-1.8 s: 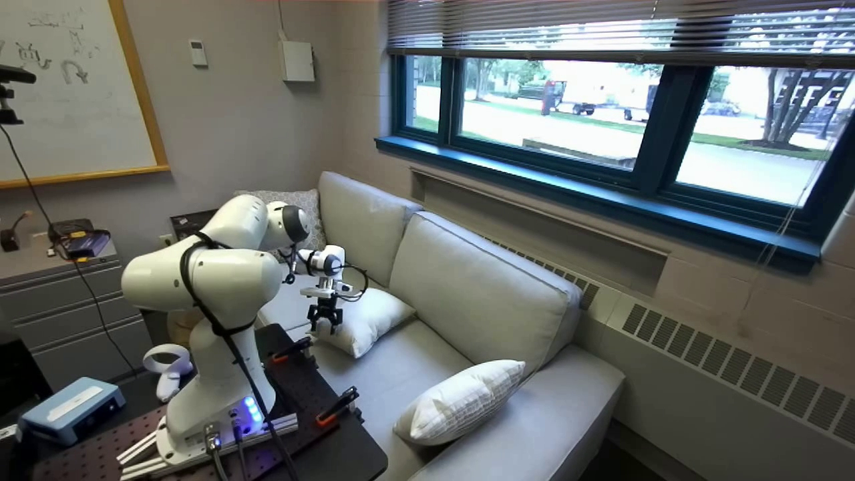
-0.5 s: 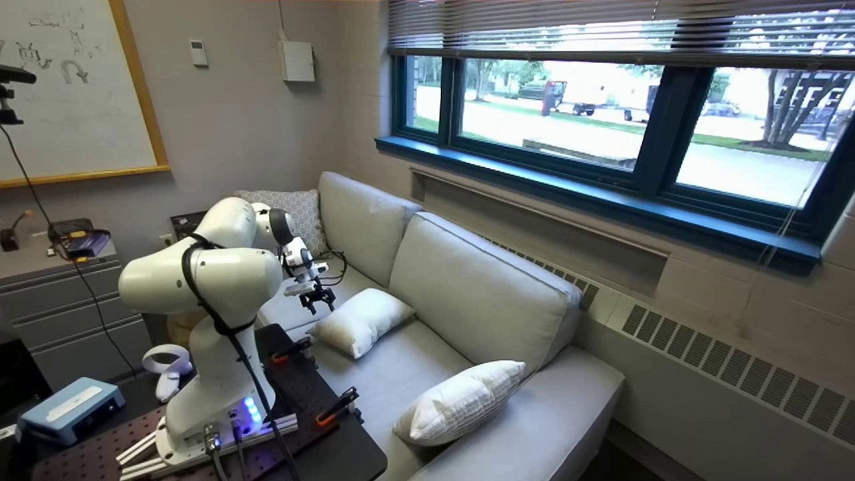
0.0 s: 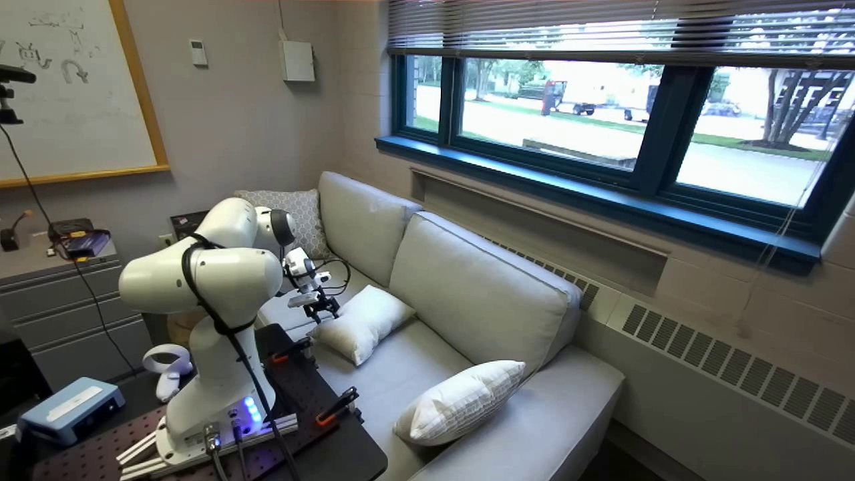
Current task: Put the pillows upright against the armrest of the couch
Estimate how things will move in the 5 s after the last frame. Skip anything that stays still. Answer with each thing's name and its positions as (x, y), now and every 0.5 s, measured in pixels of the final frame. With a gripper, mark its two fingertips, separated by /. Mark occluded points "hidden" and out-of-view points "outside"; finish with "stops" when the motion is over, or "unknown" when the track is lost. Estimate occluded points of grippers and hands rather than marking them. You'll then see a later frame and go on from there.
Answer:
plain white pillow: (363, 323) (365, 325) (373, 322) (381, 320) (389, 315) (395, 318) (400, 327) stops
gripper: (338, 317)/(321, 321) (345, 320)/(329, 325) (363, 325)/(355, 328) (375, 317)/(375, 317) (388, 299)/(388, 299) (394, 310)/(394, 309) (400, 320)/(400, 319) (385, 295)/(385, 294) (356, 278)/(354, 270) (349, 276)/(345, 263) (339, 275)/(334, 259)

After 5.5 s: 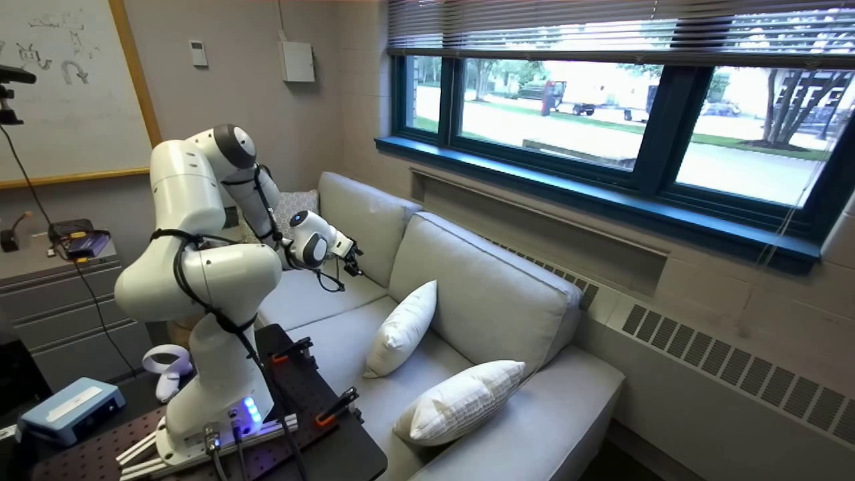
gripper: (363, 271)/(361, 254) (376, 268)/(382, 248) (375, 273)/(386, 254) (371, 270)/(383, 251) (385, 265)/(401, 249) (406, 279)/(426, 268) (410, 289)/(432, 288) (412, 305)/(432, 313) (420, 320)/(437, 334) (434, 290)/(450, 305) (401, 282)/(417, 295)

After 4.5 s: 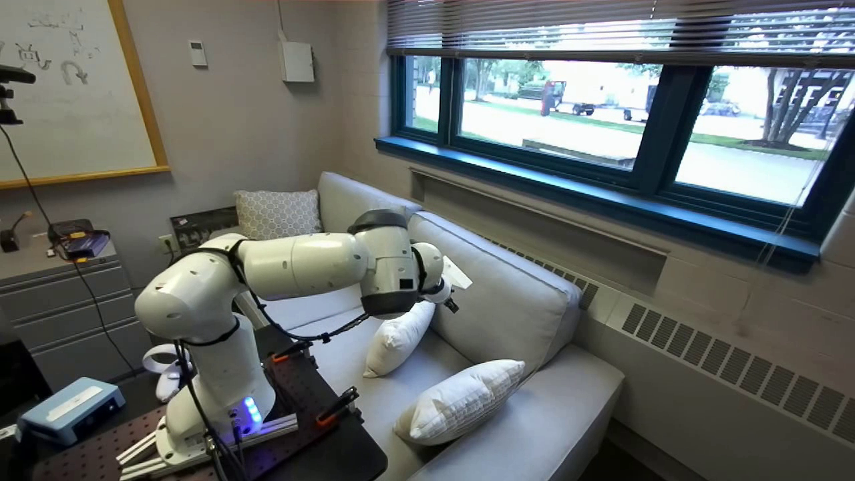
plain white pillow: (402, 330) (402, 330) (402, 330) (402, 330) (402, 330) (402, 330) (402, 331) (402, 331) (403, 330) (414, 332) (430, 334)
gripper: (435, 291)/(450, 307) (403, 281)/(420, 295) (379, 297)/(397, 308) (374, 307)/(395, 314) (384, 307)/(405, 310) (389, 312)/(411, 315) (391, 317)/(412, 322) (391, 326)/(410, 332) (400, 327)/(408, 329) (414, 326)/(416, 327) (438, 317)/(440, 318)

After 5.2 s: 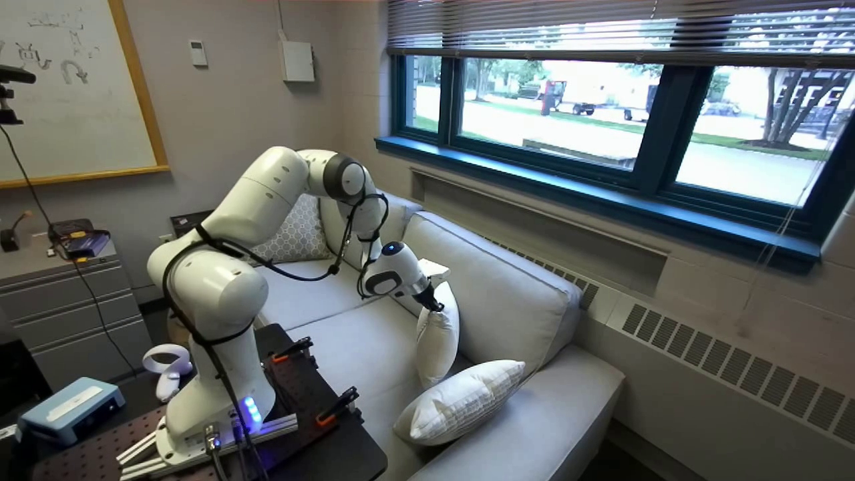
plain white pillow: (437, 334) (427, 342) (420, 350) (419, 355) (429, 355) (429, 358) (430, 349) (434, 341) (442, 334) (451, 331) (459, 333)
gripper: (439, 315)/(441, 316) (422, 322)/(423, 323) (406, 331)/(407, 332) (406, 337)/(406, 338) (427, 335)/(428, 336) (423, 337)/(423, 338) (419, 331)/(419, 332) (422, 320)/(422, 322) (429, 313)/(430, 314) (441, 297)/(443, 298) (460, 287)/(461, 289)

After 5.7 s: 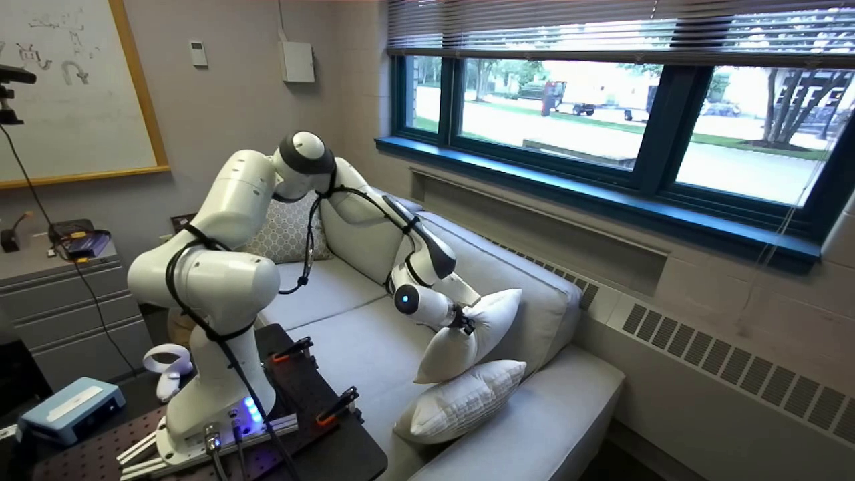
plain white pillow: (470, 335) (458, 346) (454, 349) (452, 350) (450, 350) (448, 349) (436, 331) (430, 330) (426, 336) (422, 343) (430, 363)
gripper: (468, 320)/(470, 321) (452, 346)/(454, 348) (438, 345)/(440, 347) (440, 348)/(441, 350) (433, 350)/(433, 353) (437, 352)/(437, 355) (417, 307)/(417, 309) (421, 298)/(421, 300) (425, 313)/(426, 314) (413, 326)/(414, 327) (432, 360)/(434, 361)

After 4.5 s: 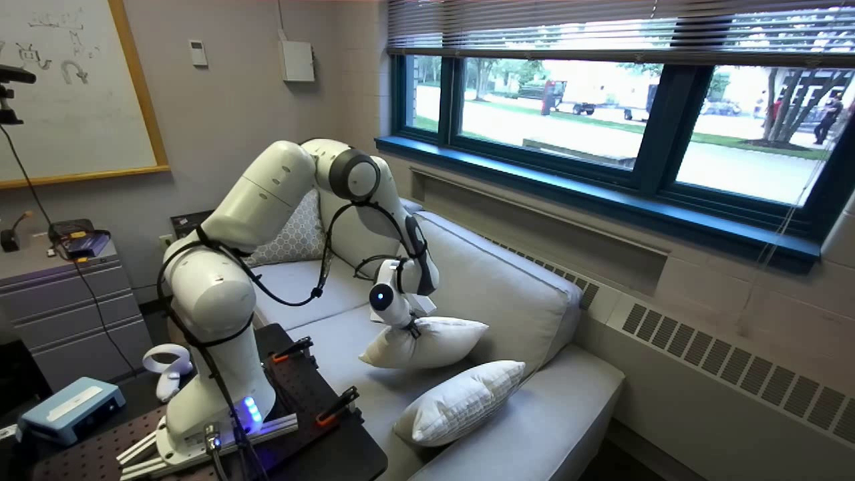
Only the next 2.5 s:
plain white pillow: (422, 343) (431, 364) (431, 369) (424, 370) stops
gripper: (413, 328)/(414, 330) (434, 360)/(436, 361) (431, 355)/(438, 358) (424, 344)/(443, 353) (434, 337)/(456, 346) (448, 300)/(471, 305)

